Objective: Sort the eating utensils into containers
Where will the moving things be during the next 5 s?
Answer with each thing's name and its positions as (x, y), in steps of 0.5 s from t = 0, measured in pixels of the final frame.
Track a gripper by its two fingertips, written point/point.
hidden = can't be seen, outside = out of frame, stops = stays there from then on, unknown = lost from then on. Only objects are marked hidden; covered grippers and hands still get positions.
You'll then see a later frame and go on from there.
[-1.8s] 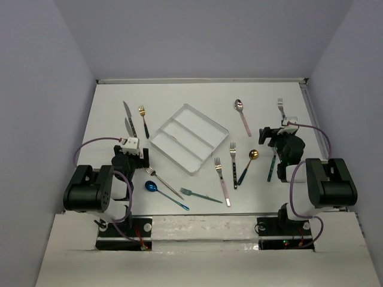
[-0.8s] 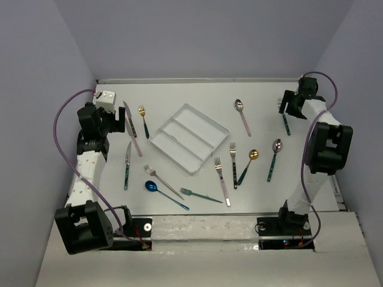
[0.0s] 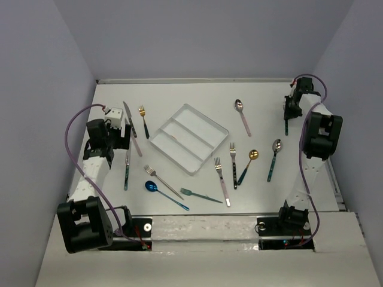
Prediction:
silver fork with green handle: (286, 117) (245, 87) (216, 108) (200, 123) (201, 125) stops
spoon with pink handle: (243, 118) (243, 118) (243, 118) (243, 118) (243, 118) (243, 118) (243, 118) (234, 108) (203, 115) (186, 129) (186, 135)
left gripper: (103, 123)/(128, 125) (105, 124)/(129, 127) (104, 124)/(129, 127) (104, 124)/(129, 127) (104, 124)/(129, 127) (104, 124)/(129, 127) (104, 124)/(129, 127) (104, 124)/(129, 127) (104, 125)/(128, 127) (107, 130)/(130, 135) (114, 138)/(134, 145)
right gripper: (284, 118)/(288, 118) (245, 92)/(248, 91) (219, 113)/(221, 112) (203, 128)/(205, 125) (213, 116)/(228, 113) (237, 107)/(259, 105) (243, 118)/(250, 116) (234, 113)/(238, 111) (205, 122)/(209, 120) (190, 135)/(193, 133) (189, 140)/(195, 135)

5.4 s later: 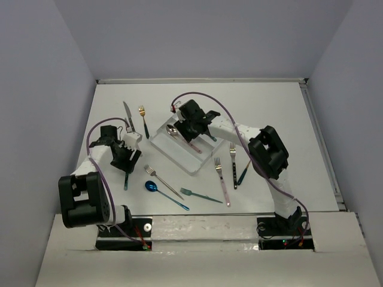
knife with green handle: (127, 166) (127, 166) (127, 165) (119, 151) (130, 100) (140, 97) (146, 98) (162, 108) (176, 128) (178, 141) (175, 143)
knife with pink handle: (133, 137) (134, 137) (141, 136) stops
left gripper: (120, 145)/(139, 151) (124, 148)/(136, 152) (129, 155)/(132, 157) (119, 145)/(122, 146) (128, 107)/(131, 108) (139, 104)/(141, 107) (136, 103)/(144, 109) (110, 108)/(133, 114) (96, 118)/(123, 120) (98, 120)/(124, 123) (98, 121)/(125, 123)
right gripper: (187, 142)/(196, 135) (188, 141)/(197, 134) (189, 142)/(199, 135) (186, 139)/(197, 132) (153, 125)/(159, 112) (143, 124)/(145, 114) (145, 124)/(148, 122) (168, 132)/(171, 131) (187, 149)/(190, 147) (189, 160)/(191, 158) (186, 162)/(189, 160)

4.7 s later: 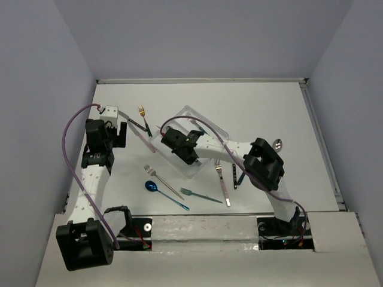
knife with green handle: (178, 145) (174, 142) (186, 118) (168, 136) (171, 148) (172, 153) (174, 153) stops
right gripper: (189, 164)/(191, 161) (184, 161)/(187, 159) (197, 141)/(200, 138) (182, 159)/(185, 157) (184, 166)/(187, 163) (184, 170)/(191, 166) (182, 171)/(193, 162) (180, 171)/(195, 159) (179, 170)/(195, 158) (179, 169)/(195, 156) (179, 164)/(195, 151)

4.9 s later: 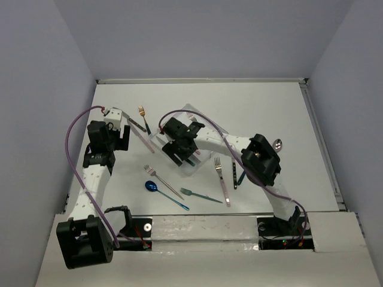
knife with black handle: (129, 120) (129, 120) (129, 120) (129, 120) (131, 118) (131, 116) (130, 115) (130, 115) (129, 116) (130, 116) (132, 101)
knife with pink handle: (140, 136) (140, 136) (140, 136) (140, 136) (140, 136) (131, 138) (125, 138) stops
left gripper: (101, 123)/(127, 125) (109, 115)/(132, 116) (117, 107)/(136, 108) (124, 105)/(139, 103) (127, 108)/(137, 106) (129, 109)/(133, 108) (129, 109)/(132, 109) (128, 110)/(132, 110) (128, 110)/(132, 110) (129, 110)/(132, 110) (131, 100)/(134, 100)
right gripper: (179, 166)/(195, 153) (177, 157)/(193, 145) (177, 153)/(193, 141) (180, 153)/(195, 141) (182, 154)/(197, 142) (184, 155)/(198, 144) (185, 155)/(199, 145) (186, 155)/(200, 144) (187, 155)/(200, 144) (187, 154)/(201, 144) (176, 137)/(190, 133)

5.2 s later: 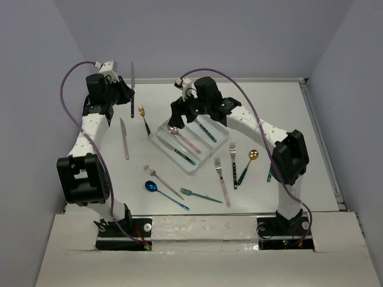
knife with black handle: (132, 90) (145, 91) (152, 93) (156, 93) (158, 95) (170, 99) (173, 136) (177, 148) (177, 153) stops
left gripper: (131, 91)/(134, 93) (144, 94)/(146, 97) (151, 96)/(152, 99) (154, 96)/(156, 99) (148, 98)/(156, 104) (125, 98)/(136, 110) (96, 114)/(122, 116) (91, 117)/(120, 117) (92, 118)/(121, 118) (108, 122)/(131, 124) (119, 127)/(132, 128)
right gripper: (170, 125)/(183, 127) (157, 116)/(159, 108) (153, 114)/(154, 104) (151, 114)/(153, 108) (154, 116)/(157, 112) (170, 117)/(174, 117) (181, 150)/(185, 147) (186, 158)/(189, 156) (183, 160)/(192, 154) (180, 156)/(191, 149) (181, 156)/(193, 148)

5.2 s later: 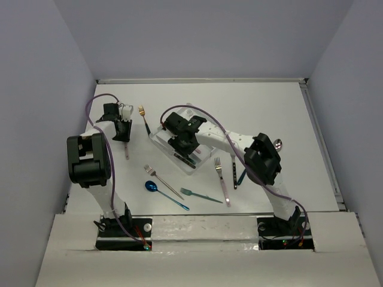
knife with pink handle: (124, 139) (124, 139) (122, 103) (137, 92) (145, 98) (147, 101) (160, 120) (176, 141) (180, 149) (178, 152) (178, 152)
left gripper: (121, 128)/(131, 129) (124, 132)/(127, 132) (121, 106)/(124, 107) (136, 99)/(138, 101) (144, 104)/(145, 107) (134, 100)/(146, 107) (107, 103)/(133, 108) (89, 113)/(119, 112) (91, 115)/(120, 115) (94, 119)/(122, 120) (99, 124)/(124, 127)
right gripper: (183, 156)/(194, 148) (182, 154)/(193, 146) (162, 135)/(172, 135) (145, 119)/(146, 106) (143, 118)/(144, 108) (143, 118)/(146, 115) (161, 134)/(164, 132) (182, 151)/(185, 149) (184, 155)/(189, 151) (177, 162)/(192, 163) (172, 172)/(195, 186)

